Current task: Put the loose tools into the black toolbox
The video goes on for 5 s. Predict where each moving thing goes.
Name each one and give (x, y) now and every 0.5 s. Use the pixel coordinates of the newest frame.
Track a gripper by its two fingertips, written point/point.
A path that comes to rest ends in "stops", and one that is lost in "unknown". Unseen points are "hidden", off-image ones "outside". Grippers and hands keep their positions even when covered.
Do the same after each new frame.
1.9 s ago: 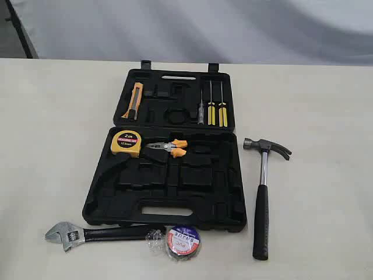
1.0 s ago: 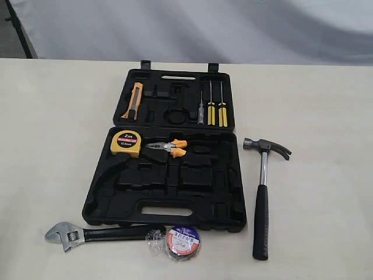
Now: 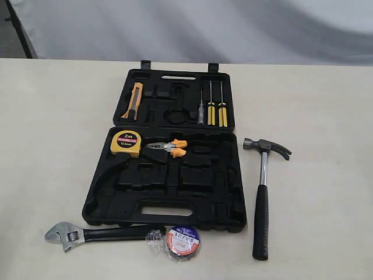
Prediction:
claw hammer with black handle: (264, 198) (264, 198) (264, 198) (276, 199) (284, 179) (234, 143) (168, 171) (165, 185) (165, 183) (165, 184) (164, 187)
robot's right gripper: outside (312, 129)/(312, 129) (262, 146)/(287, 146) (256, 162)/(277, 161) (275, 147)/(283, 146) (198, 132)/(201, 124) (135, 179)/(134, 171) (129, 190)/(129, 182) (131, 188)/(132, 180) (131, 188)/(133, 180) (123, 183)/(129, 164)

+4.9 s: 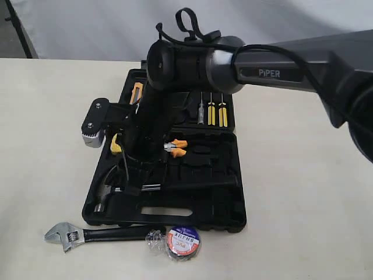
robot's right gripper: (126, 190)/(131, 171) (139, 177)/(139, 177) (144, 197)/(144, 196) (139, 179)/(139, 179) (140, 182)/(140, 182) (142, 186)/(142, 186) (141, 169)/(141, 169) (141, 187)/(141, 187) (134, 169)/(134, 168) (138, 193)/(138, 193) (133, 178)/(133, 178)

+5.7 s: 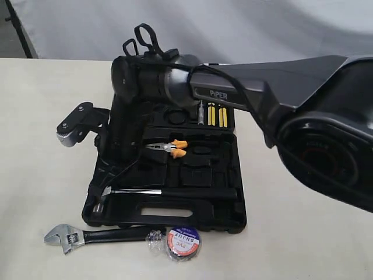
wrapped roll of PVC tape: (182, 242) (182, 242) (182, 243) (182, 243) (179, 244) (176, 244) hidden (180, 99) (179, 111) stops
robot's right gripper: (115, 184)/(115, 184) (117, 135)/(117, 134) (163, 209)/(163, 209) (181, 247)/(195, 235) (172, 261)/(207, 240) (167, 265)/(193, 241) (175, 157)/(200, 140) (168, 107)/(190, 97) (171, 119)/(192, 111) (168, 120)/(189, 112) (162, 108)/(190, 99)

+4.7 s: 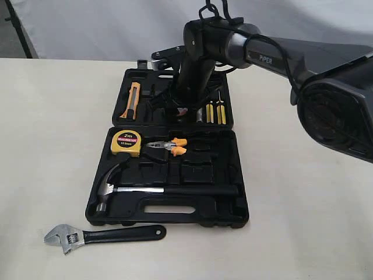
adjustable wrench with black handle: (104, 236) (104, 236) (104, 236) (104, 236) (104, 236) (104, 236) (104, 236) (105, 235) (108, 233) (107, 231) (109, 215)
robot's right gripper: (168, 121)/(189, 113) (161, 100)/(186, 91) (174, 114)/(174, 114) (171, 82)/(171, 82) (117, 128)/(117, 128) (62, 212)/(89, 179) (51, 249)/(77, 211) (49, 256)/(73, 217) (59, 243)/(70, 220) (53, 237)/(66, 214) (58, 203)/(75, 182)

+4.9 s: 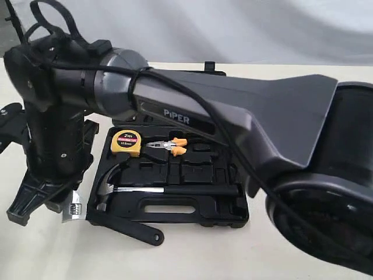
adjustable wrench with black handle: (104, 219) (129, 199) (133, 204) (133, 204) (133, 204) (164, 175) (184, 155) (182, 171) (180, 170) (177, 167) (177, 167)
robot's right gripper: (54, 210)/(70, 188) (102, 159)/(118, 146) (152, 124)/(152, 124) (118, 164)/(137, 149) (123, 195)/(147, 175) (140, 170)/(149, 160) (163, 162)/(166, 152) (174, 176)/(177, 166) (169, 174)/(171, 164) (168, 171)/(171, 161) (164, 148)/(167, 133)

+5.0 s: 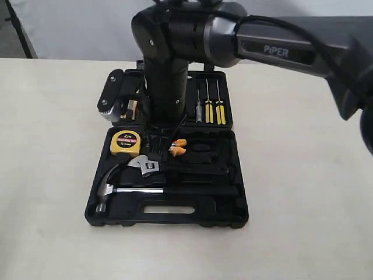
robot's right gripper: (164, 148)/(167, 133) (179, 166)/(179, 165) (179, 162)/(180, 161) (184, 171)/(184, 170) (189, 161)/(189, 161) (190, 166)/(191, 166) (190, 170)/(190, 170) (178, 108)/(178, 107) (231, 91)/(231, 91) (293, 156)/(293, 156) (318, 208)/(318, 207)

